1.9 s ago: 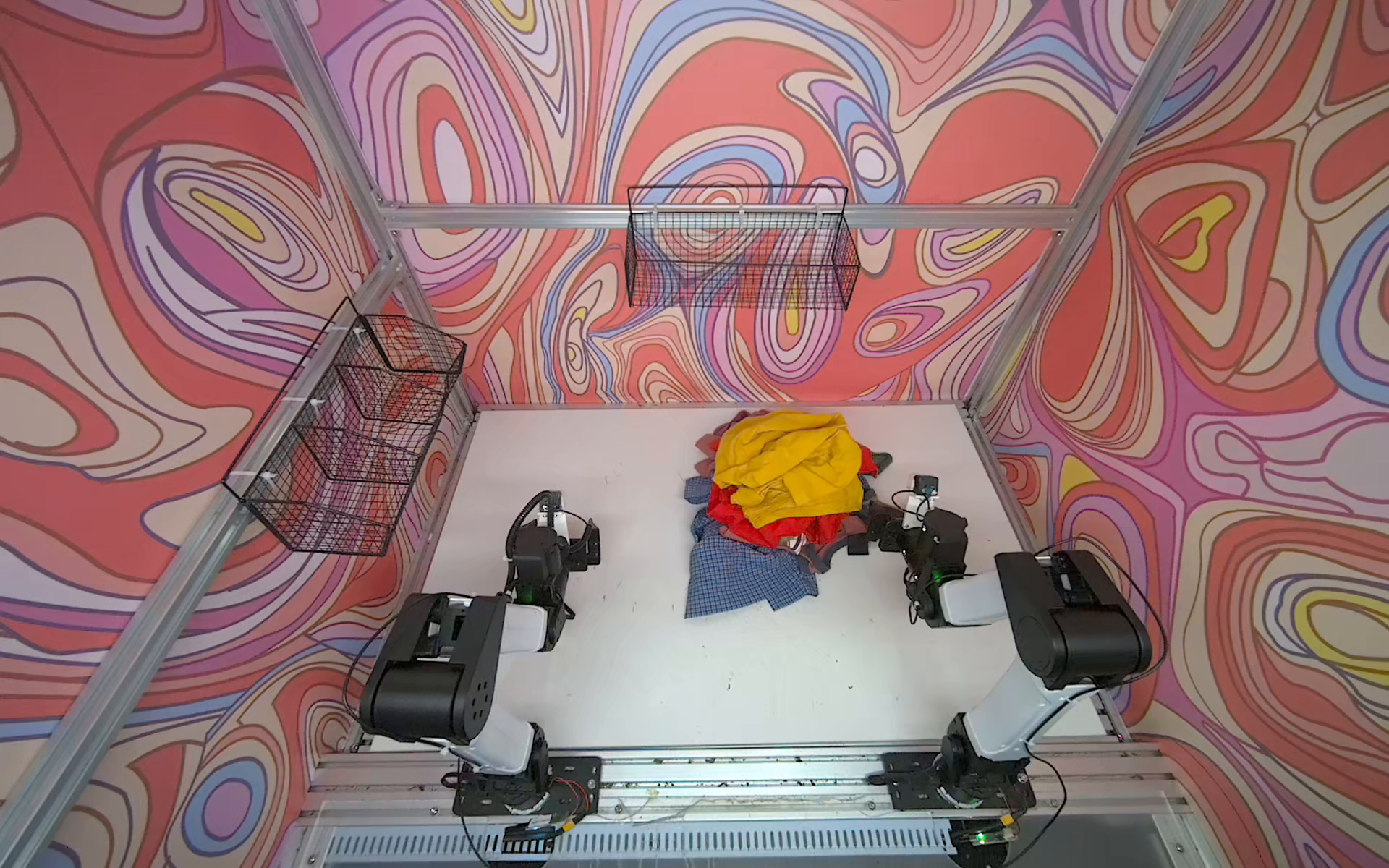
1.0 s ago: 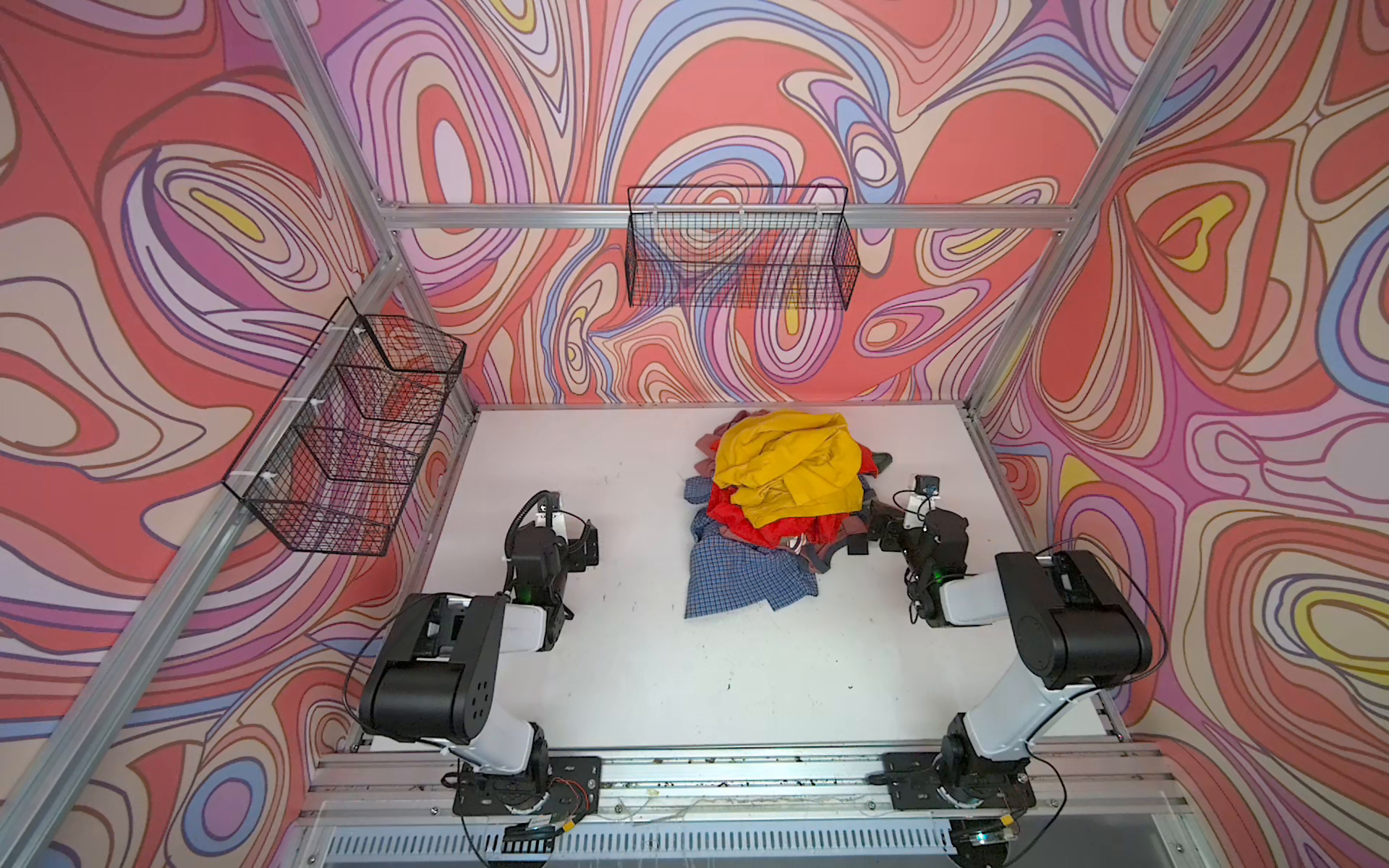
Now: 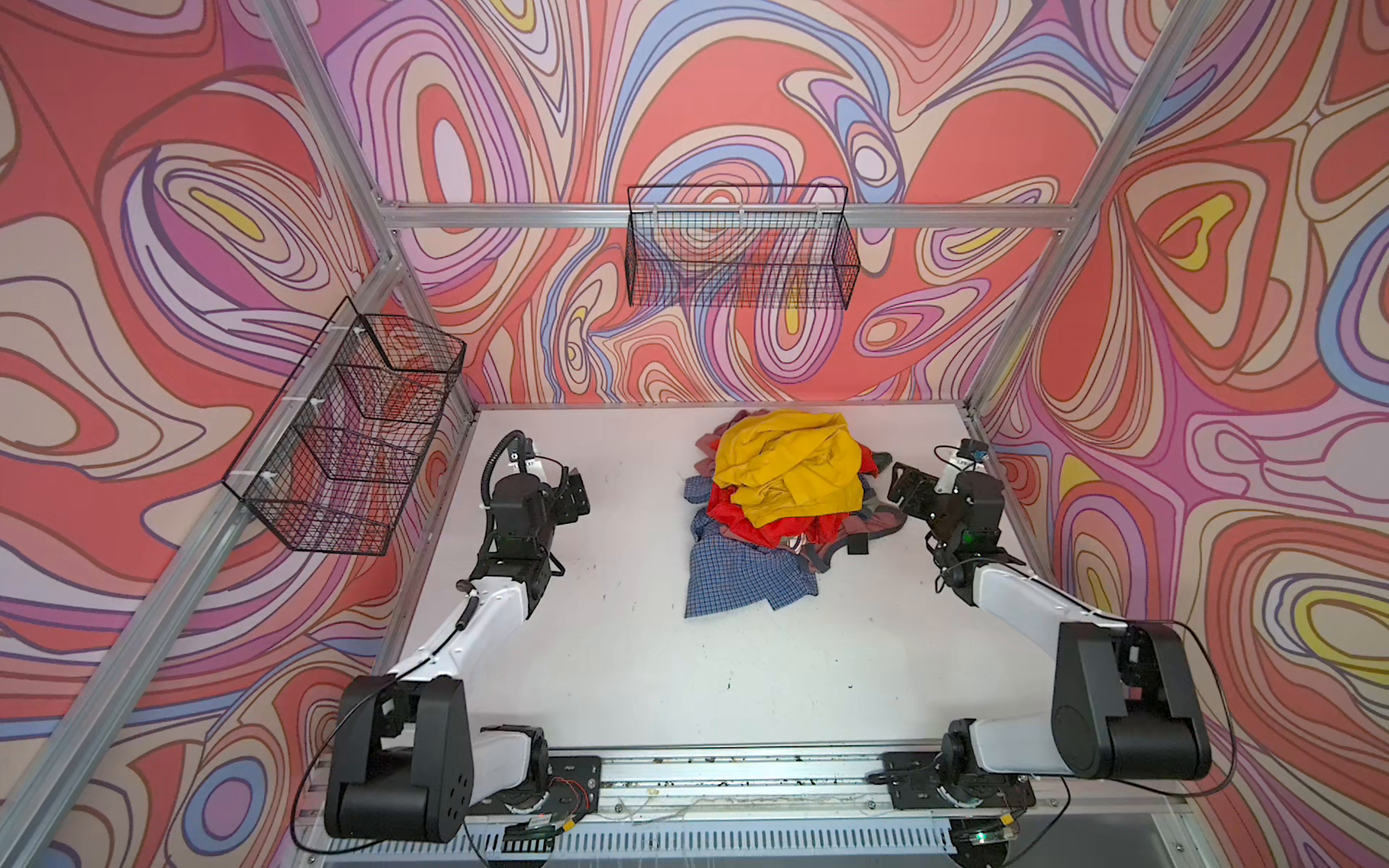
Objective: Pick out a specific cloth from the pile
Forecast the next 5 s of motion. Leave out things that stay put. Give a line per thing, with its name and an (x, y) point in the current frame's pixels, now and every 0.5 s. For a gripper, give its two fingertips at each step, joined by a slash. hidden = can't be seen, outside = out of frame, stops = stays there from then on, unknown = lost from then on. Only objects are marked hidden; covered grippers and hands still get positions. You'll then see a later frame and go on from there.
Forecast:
dusty pink shirt with grey trim: (820, 508) (820, 508) (820, 508) (820, 508) (820, 508) (817, 505) (817, 502) (818, 499) (820, 490) stops
yellow cloth: (790, 464) (790, 464) (790, 464) (790, 464) (790, 464) (787, 458) (783, 453) (775, 454) (768, 445) (766, 434) (769, 429)
red cloth: (781, 506) (781, 506) (781, 506) (781, 506) (781, 506) (780, 498) (775, 493) (768, 497) (762, 488) (760, 475) (760, 470)
robot's left gripper: (527, 482)/(576, 474) (552, 528)/(597, 515) (551, 537)/(595, 521) (550, 540)/(594, 523) (551, 541)/(595, 525) (571, 537)/(615, 525) (603, 528)/(648, 522) (627, 521)/(672, 519) (642, 519)/(687, 521) (651, 519)/(695, 522) (661, 518)/(705, 522)
robot's right gripper: (895, 467)/(936, 481) (860, 535)/(876, 552) (821, 567)/(835, 580) (810, 550)/(824, 563) (815, 555)/(815, 555) (822, 524)/(822, 524) (827, 493)/(827, 493) (833, 458)/(833, 458) (841, 424)/(841, 424) (846, 406)/(846, 406) (848, 407)/(848, 407)

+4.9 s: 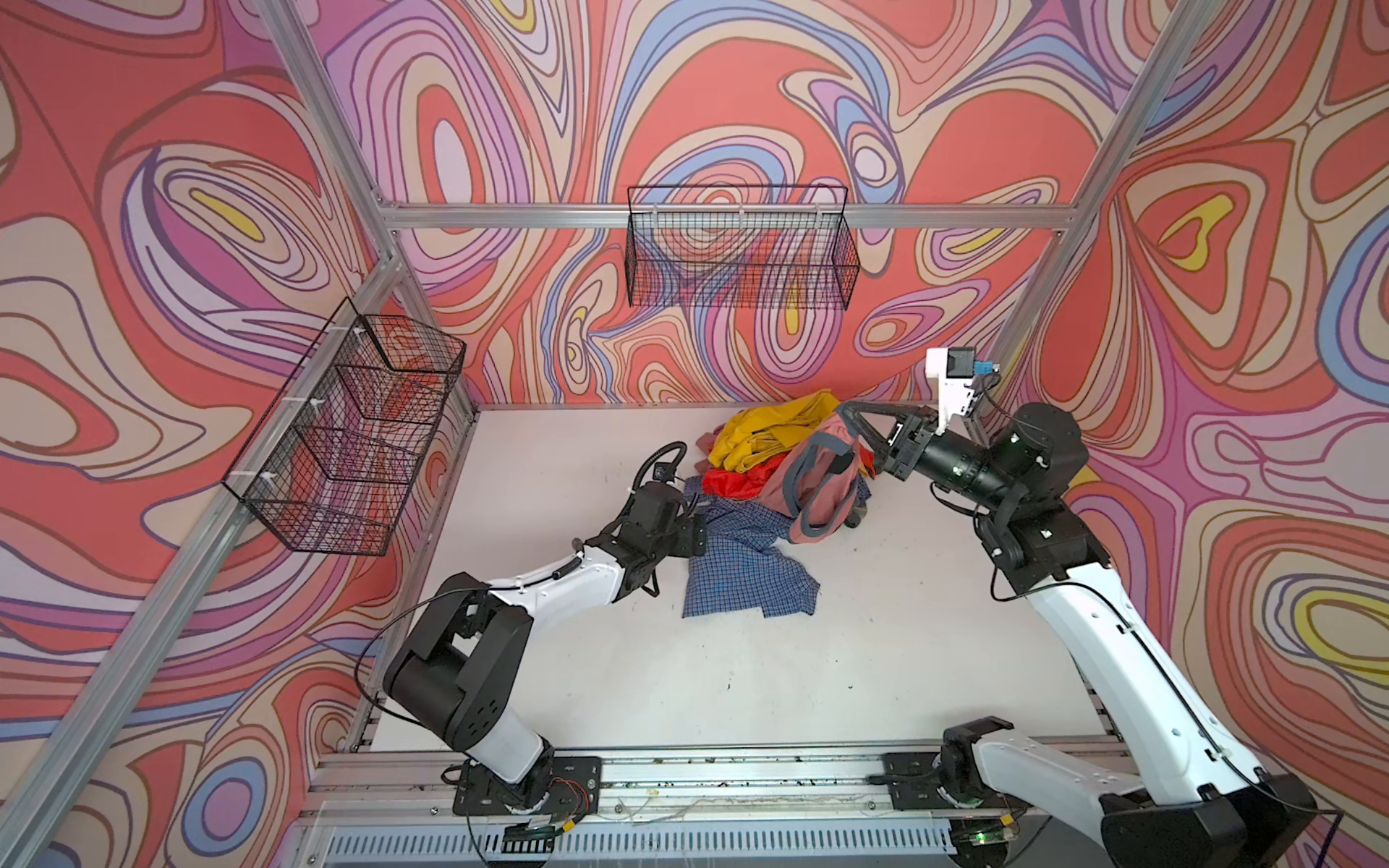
dusty pink shirt with grey trim: (818, 480) (820, 480) (816, 487) (813, 490) (812, 490) (813, 492) (818, 491) (814, 498) (809, 503) (804, 507) (784, 483)
yellow cloth: (768, 430) (773, 423) (773, 439) (775, 447) (777, 447) (778, 446) (784, 438) (789, 438) (798, 443) (806, 448) (822, 451)
red cloth: (760, 471) (762, 462) (766, 480) (771, 488) (773, 488) (773, 487) (778, 480) (789, 480) (798, 484) (808, 490) (823, 496)
blue checked cloth: (742, 560) (744, 556) (744, 560) (744, 562) (744, 562) (744, 562) (745, 562) (746, 566) (751, 574) (757, 583) (761, 587)
robot's left gripper: (660, 519)/(704, 523) (670, 518)/(714, 524) (703, 496)/(749, 510) (769, 473)/(805, 494) (807, 483)/(832, 499) (819, 483)/(820, 484) (834, 486)/(836, 487) (828, 488)/(829, 488) (833, 500)/(835, 501) (826, 495)/(827, 496) (804, 460)/(806, 461)
robot's right gripper: (846, 406)/(846, 406) (853, 402)/(853, 402) (842, 406)/(842, 406) (834, 413)/(834, 413) (835, 412)/(835, 412) (840, 416)/(843, 417) (862, 435)/(898, 445) (868, 478)/(886, 492) (839, 496)/(851, 510) (833, 511)/(842, 526) (833, 518)/(841, 531)

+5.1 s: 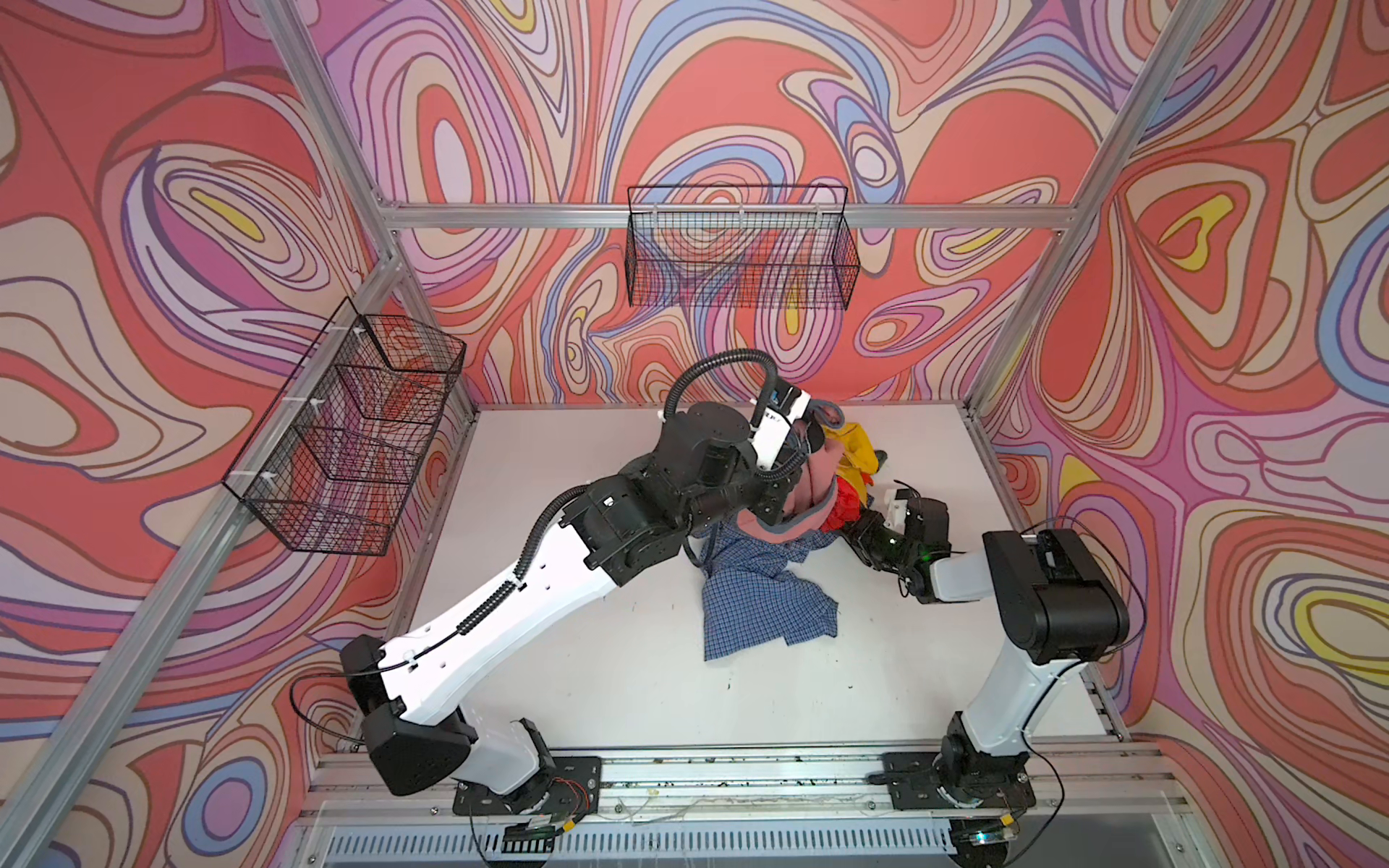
dusty pink shirt with grey trim: (781, 480) (753, 461) (705, 449) (654, 453) (590, 467) (502, 447) (522, 452) (553, 497) (572, 541) (586, 547) (593, 554)
yellow cloth: (825, 451) (827, 445) (817, 450) (797, 470) (788, 480) stops
red cloth: (825, 497) (825, 491) (809, 491) (792, 513) (775, 523) stops
blue checked cloth: (762, 588) (762, 584) (763, 588) (771, 604) stops
olive green cloth: hidden (812, 506) (783, 517) (766, 534) (749, 532) hidden hidden hidden hidden hidden hidden
robot's left gripper: (802, 455)/(804, 456) (763, 423)/(764, 425) (692, 388)/(694, 389) (602, 342)/(604, 343) (490, 303)/(493, 304) (414, 243)/(417, 243) (455, 262)/(458, 263) (490, 373)/(492, 373) (491, 441)/(493, 441) (592, 481)/(593, 481) (590, 526)/(592, 526)
robot's right gripper: (833, 518)/(842, 531) (835, 518)/(843, 530) (836, 518)/(845, 529) (837, 517)/(846, 527) (836, 513)/(847, 526) (834, 509)/(848, 524) (834, 506)/(850, 524) (846, 492)/(866, 512) (858, 493)/(881, 512) (869, 490)/(894, 510) (874, 493)/(901, 512)

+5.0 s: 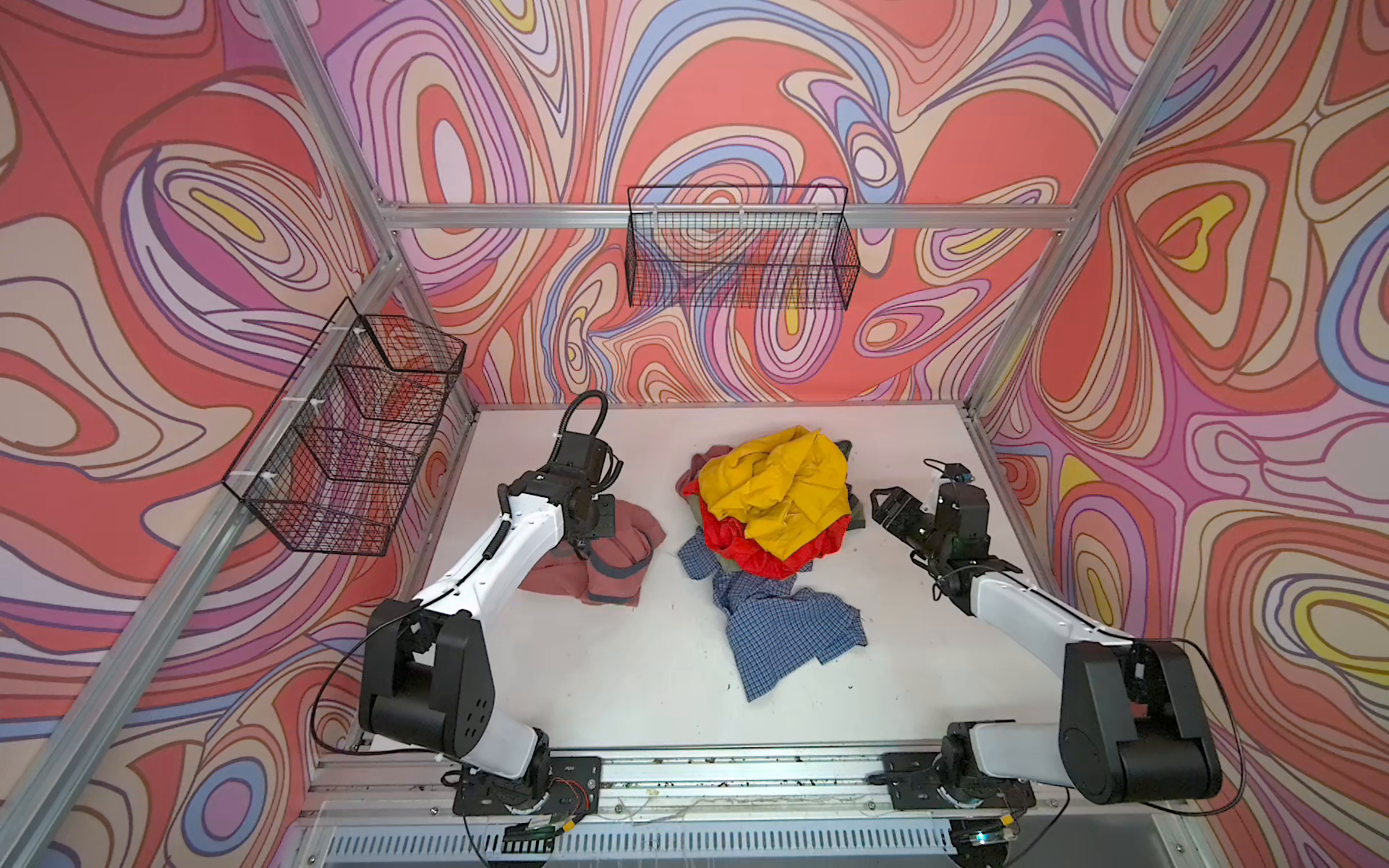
dusty pink shirt with grey trim: (593, 553) (595, 556) (595, 556) (597, 556) (599, 556) (598, 554) (593, 541) (589, 523) (585, 504) (580, 488) (570, 488)
robot's left gripper: (590, 524)/(592, 524) (567, 552)/(596, 547) (508, 545)/(563, 531) (584, 528)/(636, 552) (605, 553)/(646, 586) (601, 563)/(631, 580) (603, 561)/(606, 562) (586, 504)/(590, 504) (589, 496)/(592, 497) (571, 484)/(610, 492) (553, 465)/(605, 471)
robot's right gripper: (874, 493)/(901, 512) (873, 495)/(901, 514) (881, 489)/(914, 507) (885, 484)/(923, 499) (884, 486)/(924, 499) (887, 486)/(927, 499) (887, 487)/(928, 500) (888, 485)/(928, 498) (889, 485)/(929, 498) (889, 485)/(930, 498) (895, 478)/(939, 487)

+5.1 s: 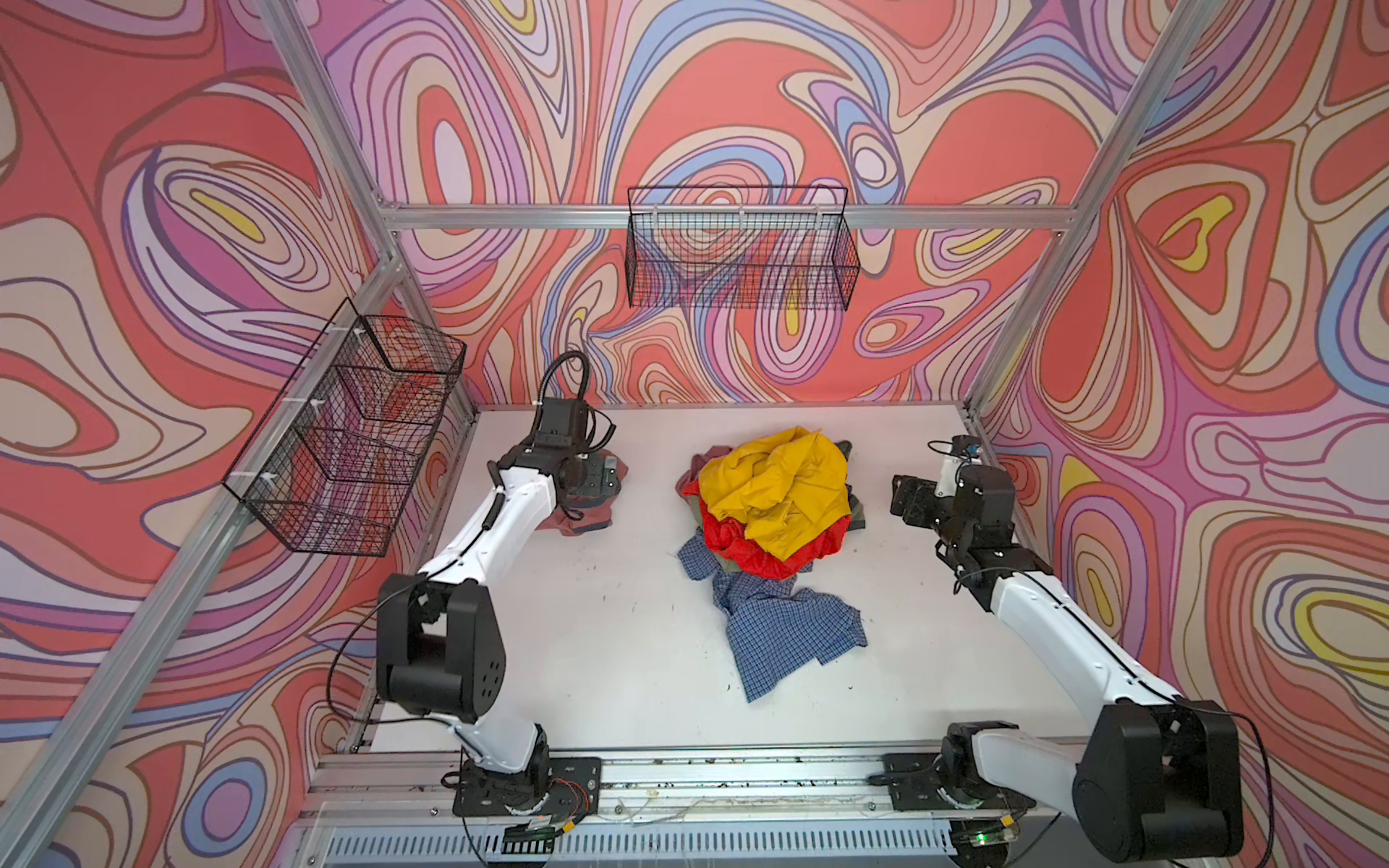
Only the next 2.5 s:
robot's left gripper: (551, 470)/(604, 474) (531, 543)/(586, 539) (515, 563)/(570, 555) (515, 547)/(570, 538) (525, 526)/(578, 521) (529, 525)/(581, 522)
robot's right gripper: (896, 478)/(941, 486) (906, 510)/(955, 518) (900, 509)/(948, 517) (882, 499)/(931, 505) stops

